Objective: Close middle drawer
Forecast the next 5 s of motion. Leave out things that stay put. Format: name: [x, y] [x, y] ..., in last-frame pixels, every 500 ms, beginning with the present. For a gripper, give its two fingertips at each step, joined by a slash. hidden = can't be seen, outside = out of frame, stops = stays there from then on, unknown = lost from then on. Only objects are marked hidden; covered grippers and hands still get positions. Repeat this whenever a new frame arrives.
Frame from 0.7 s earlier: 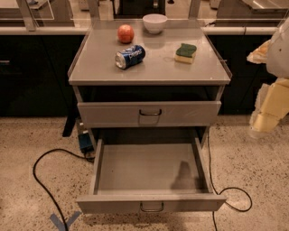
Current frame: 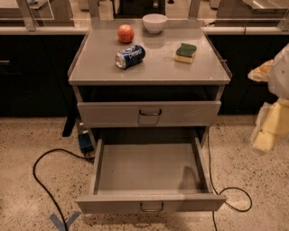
robot gripper: [249, 75]/[256, 153] [242, 113]/[248, 182] [234, 150]/[240, 211] [229, 175]/[235, 229] [224, 178]/[225, 229] [208, 188]/[209, 229] [200, 197]/[199, 229] [197, 203]/[196, 229] [187, 209]/[185, 229] [173, 218]/[170, 229] [167, 216]/[163, 229]

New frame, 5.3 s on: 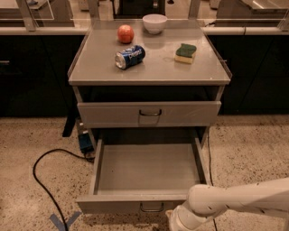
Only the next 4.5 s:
gray drawer with metal handle: [150, 174] [150, 174] [150, 166] [149, 158] [149, 157] [149, 156] [149, 150] [149, 144] [149, 143] [149, 134]
robot gripper: [166, 213]/[162, 229] [174, 208]/[166, 229] [176, 198]/[167, 229] [177, 187]/[168, 229] [176, 183]/[167, 222] [175, 179]/[166, 216] [173, 172]/[163, 208] [171, 164]/[161, 199] [172, 158]/[162, 191] [172, 149]/[162, 180]

